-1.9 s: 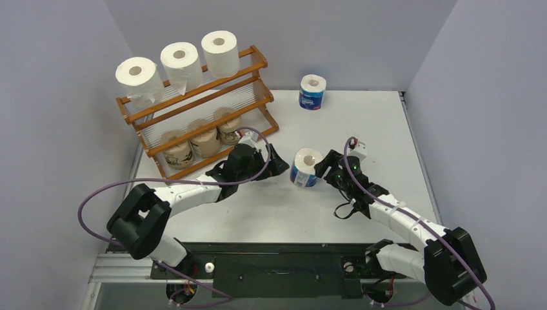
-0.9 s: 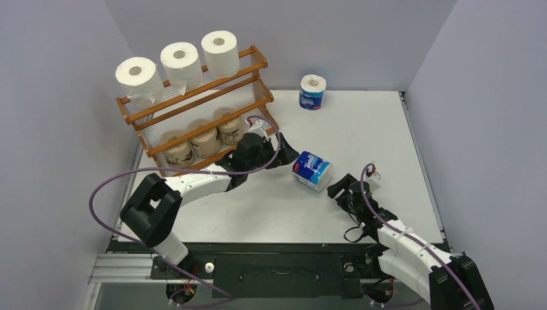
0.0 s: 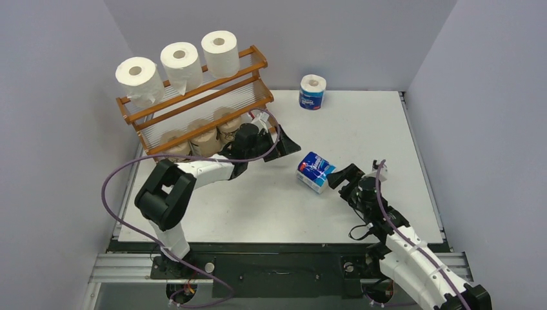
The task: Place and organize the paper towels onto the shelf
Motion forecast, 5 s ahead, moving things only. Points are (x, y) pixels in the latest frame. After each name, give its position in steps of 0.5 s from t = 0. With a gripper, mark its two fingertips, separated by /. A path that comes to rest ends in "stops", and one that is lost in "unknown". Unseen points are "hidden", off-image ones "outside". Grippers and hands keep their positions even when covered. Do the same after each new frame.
blue-wrapped paper roll: (315, 172) (315, 173) (315, 174) (317, 176) (317, 176) (317, 176) (319, 176) (309, 174) (287, 172) (264, 171) (252, 178)
robot's left gripper: (287, 153)/(301, 149) (298, 164)/(312, 160) (302, 179)/(315, 177) (292, 173)/(305, 171) (295, 174)/(307, 170) (304, 175)/(315, 170) (310, 176)/(316, 173) (314, 175)/(316, 174) (301, 172)/(304, 172) (262, 168)/(267, 170) (257, 181)/(262, 183)
robot's right gripper: (329, 175)/(341, 186) (326, 172)/(338, 181) (327, 169)/(338, 178) (330, 169)/(342, 178) (331, 172)/(342, 180) (330, 172)/(341, 180) (329, 172)/(341, 180) (330, 171)/(341, 179) (333, 170)/(345, 177) (318, 177)/(334, 180) (316, 180)/(333, 182)

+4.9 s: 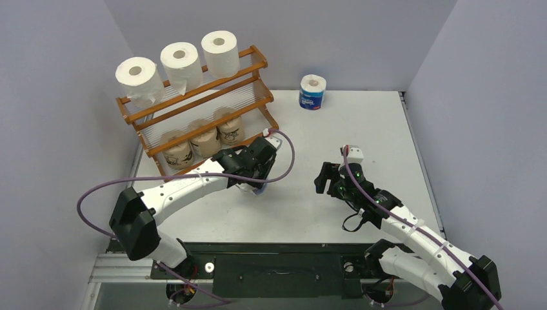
blue-wrapped paper roll: (251, 176) (254, 186) (254, 186) (254, 186) (254, 186) (254, 186) (254, 186) (252, 181) (246, 149) (230, 124) (222, 117)
robot's left gripper: (257, 179)/(262, 182) (255, 182)/(269, 190) (252, 174)/(275, 184) (224, 173)/(249, 172) (256, 175)/(277, 182) (258, 180)/(275, 187) (259, 183)/(269, 187) (258, 183)/(263, 185) (249, 143)/(254, 145) (235, 115)/(241, 116) (226, 108)/(231, 109)

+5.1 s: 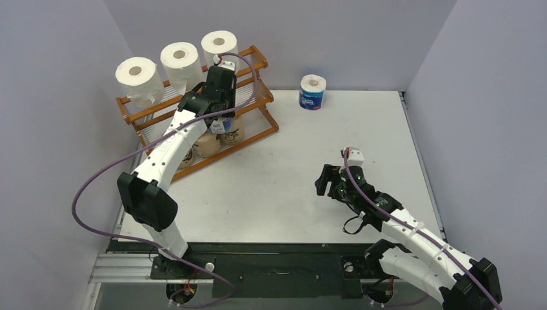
blue-wrapped paper roll: (220, 116) (215, 113) (213, 116) (210, 116) (208, 115) hidden (206, 112) (204, 111) (199, 109) stops
robot's left gripper: (224, 108)/(229, 109) (220, 104)/(227, 105) (214, 103)/(225, 104) (208, 99)/(221, 100) (203, 99)/(221, 100) (206, 99)/(230, 101) (196, 125)/(224, 122) (197, 127)/(223, 122) (189, 127)/(214, 120) (185, 126)/(209, 118) (181, 122)/(206, 112)

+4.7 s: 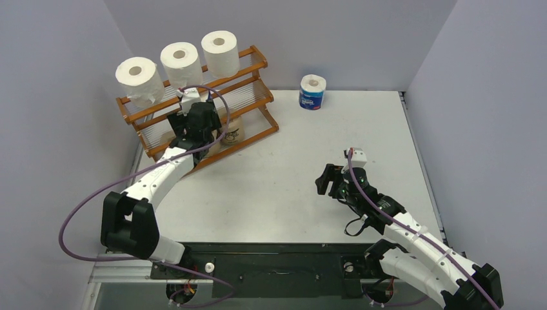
robot's left gripper: (184, 125)/(209, 116) (183, 126)/(208, 116) (227, 143)/(254, 144) (242, 178)/(266, 183) (243, 190)/(265, 193) (241, 191)/(262, 193) (235, 189)/(258, 190) (238, 190)/(261, 191) stops
robot's right gripper: (317, 180)/(333, 182) (317, 180)/(333, 182) (320, 176)/(336, 180) (326, 169)/(343, 175) (336, 150)/(352, 160) (347, 126)/(360, 140) (349, 86)/(360, 101) (323, 81)/(332, 94) (320, 78)/(328, 91) (318, 82)/(326, 94) (317, 84)/(324, 94)

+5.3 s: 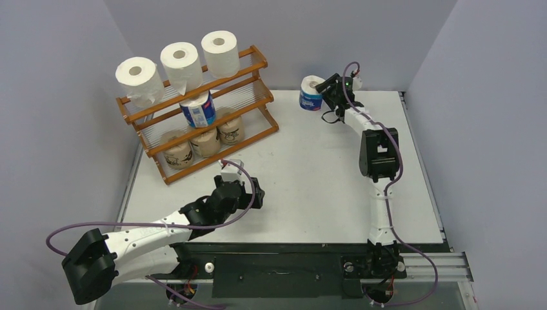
blue-wrapped paper roll: (312, 92) (311, 104) (311, 113) (311, 113) (311, 113) (311, 113) (307, 118) (300, 138) (292, 160) stops
robot's left gripper: (242, 190)/(265, 193) (244, 189)/(266, 192) (243, 190)/(264, 192) (243, 191)/(264, 192) (243, 192)/(264, 194) (242, 193)/(264, 196) (242, 194)/(264, 196) (243, 190)/(263, 192) (243, 190)/(263, 192) (244, 191)/(265, 192) (259, 190)/(279, 192)
robot's right gripper: (317, 86)/(323, 96) (315, 107)/(321, 114) (313, 143)/(323, 152) (327, 102)/(339, 113) (320, 90)/(329, 101) (318, 74)/(325, 84) (311, 90)/(317, 99) (308, 117)/(314, 124) (305, 139)/(312, 147) (312, 136)/(319, 143) (307, 135)/(314, 142)

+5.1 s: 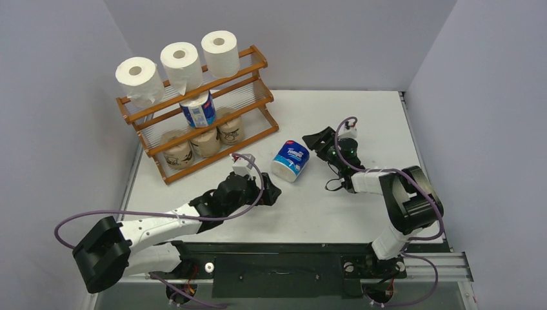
blue-wrapped paper roll: (291, 161) (289, 162) (286, 165) (283, 165) hidden (283, 165) (280, 166) (280, 166) (281, 165) (279, 165) (275, 164)
robot's left gripper: (261, 189)/(281, 191) (267, 180)/(287, 180) (270, 175)/(289, 173) (263, 173)/(283, 170) (274, 161)/(299, 163) (254, 169)/(279, 170) (243, 173)/(266, 171) (242, 172)/(264, 169) (236, 177)/(258, 173) (227, 189)/(248, 184) (225, 192)/(246, 186)
robot's right gripper: (304, 137)/(311, 143) (301, 151)/(308, 156) (291, 166)/(298, 170) (298, 166)/(307, 170) (320, 170)/(332, 176) (313, 167)/(322, 173) (296, 160)/(303, 166) (298, 165)/(306, 171) (290, 157)/(299, 164) (285, 157)/(291, 163) (282, 158)/(285, 161)

